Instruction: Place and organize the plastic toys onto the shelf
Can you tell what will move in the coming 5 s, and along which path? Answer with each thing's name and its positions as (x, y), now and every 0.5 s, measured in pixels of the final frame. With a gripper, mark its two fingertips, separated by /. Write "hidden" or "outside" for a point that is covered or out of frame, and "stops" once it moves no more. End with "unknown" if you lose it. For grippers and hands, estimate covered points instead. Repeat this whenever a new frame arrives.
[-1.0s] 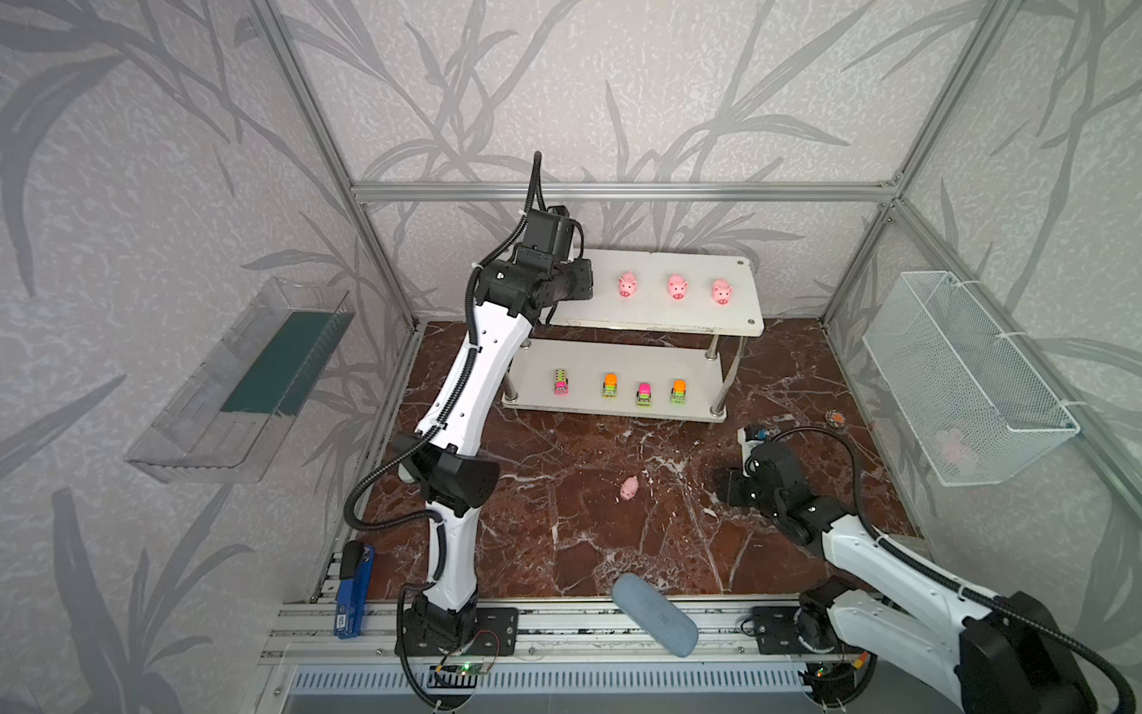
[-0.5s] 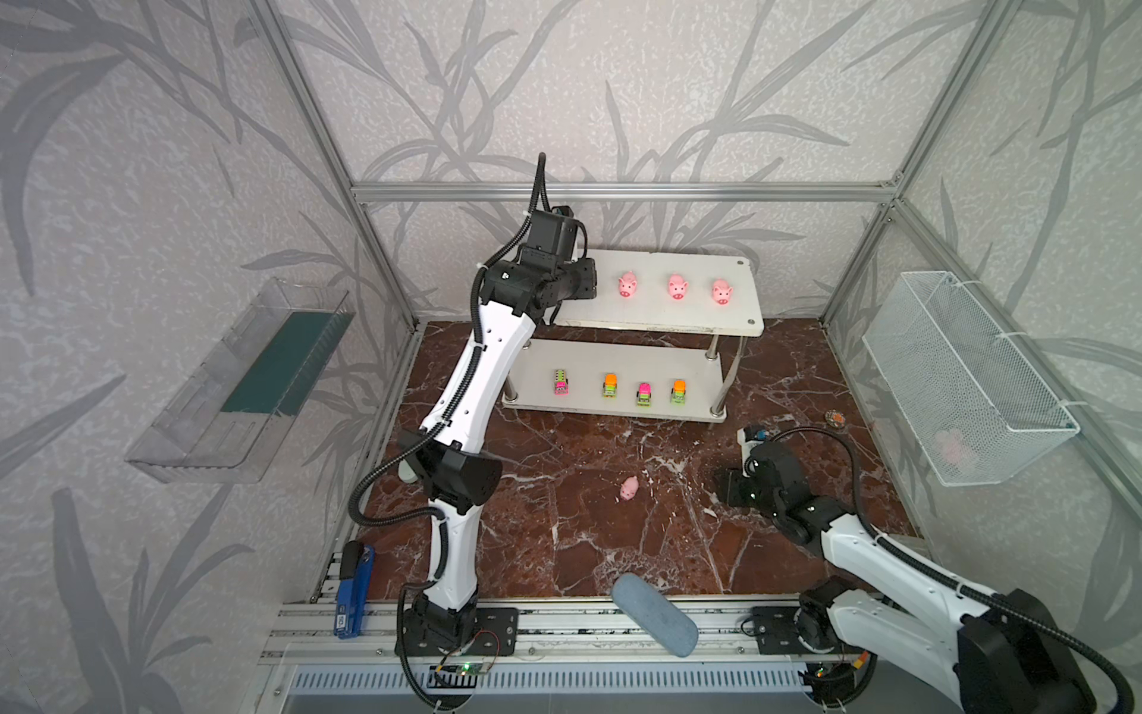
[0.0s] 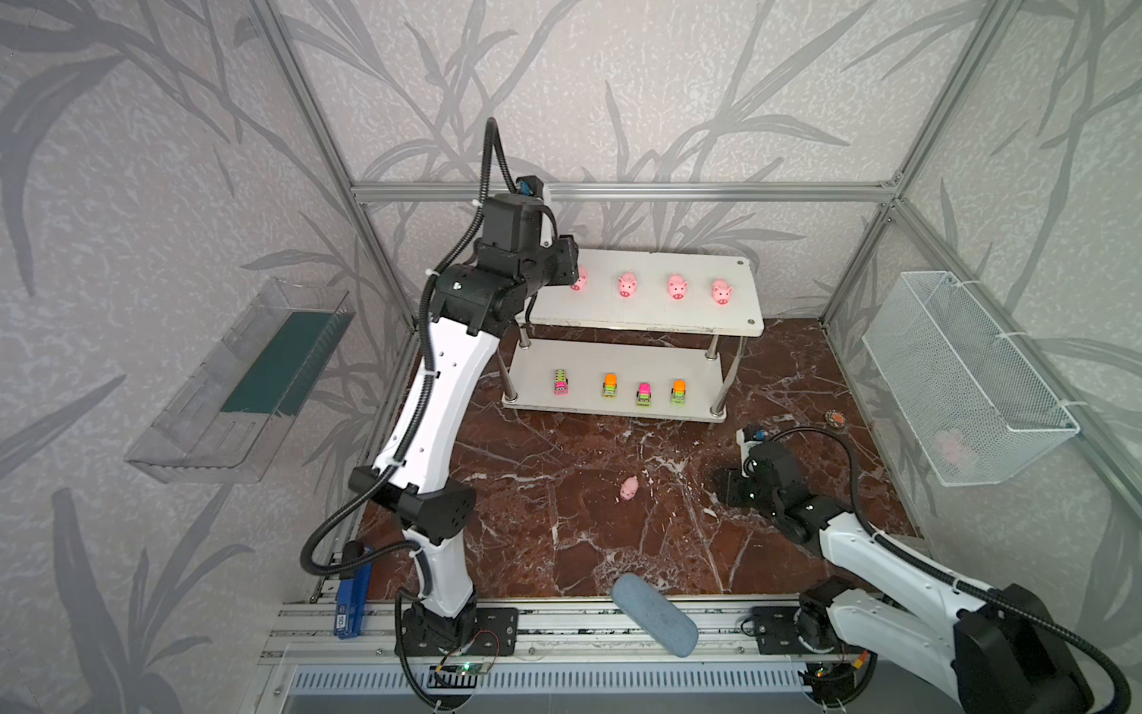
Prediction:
pink toy pig: (628, 487) (628, 487) (628, 487) hidden hidden hidden hidden hidden (550, 375) hidden hidden
robot's left gripper: (552, 249)/(578, 248) (538, 363)/(565, 366) (587, 461)/(611, 469) (616, 483)/(644, 495) (625, 486)/(653, 498) (627, 487)/(647, 496) (629, 490)/(641, 495) (626, 476)/(635, 480) (564, 394)/(576, 397) (516, 310)/(529, 311) (529, 275)/(541, 274)

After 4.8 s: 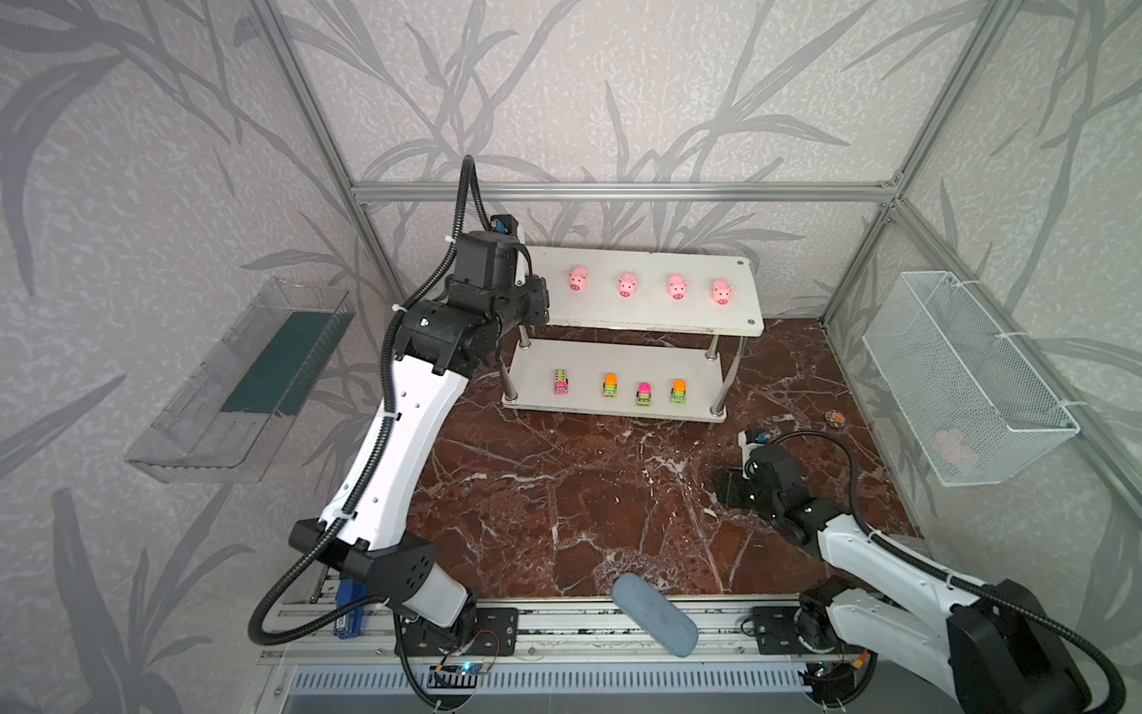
robot's left gripper: (527, 287)/(539, 287) (534, 273)/(545, 272) (528, 274)/(540, 273) (522, 273)/(541, 271) (510, 247)/(538, 244) (446, 358)/(484, 350) (426, 448)/(462, 433) (419, 444)/(451, 429) (443, 424)/(476, 415) stops
robot's right gripper: (713, 476)/(734, 477) (714, 475)/(734, 477) (715, 474)/(736, 476) (716, 474)/(736, 477) (716, 474)/(737, 476) (739, 465)/(759, 468) (745, 458)/(765, 463) (746, 455)/(767, 459) (751, 442)/(773, 447) (761, 418)/(784, 420) (747, 414)/(777, 414)

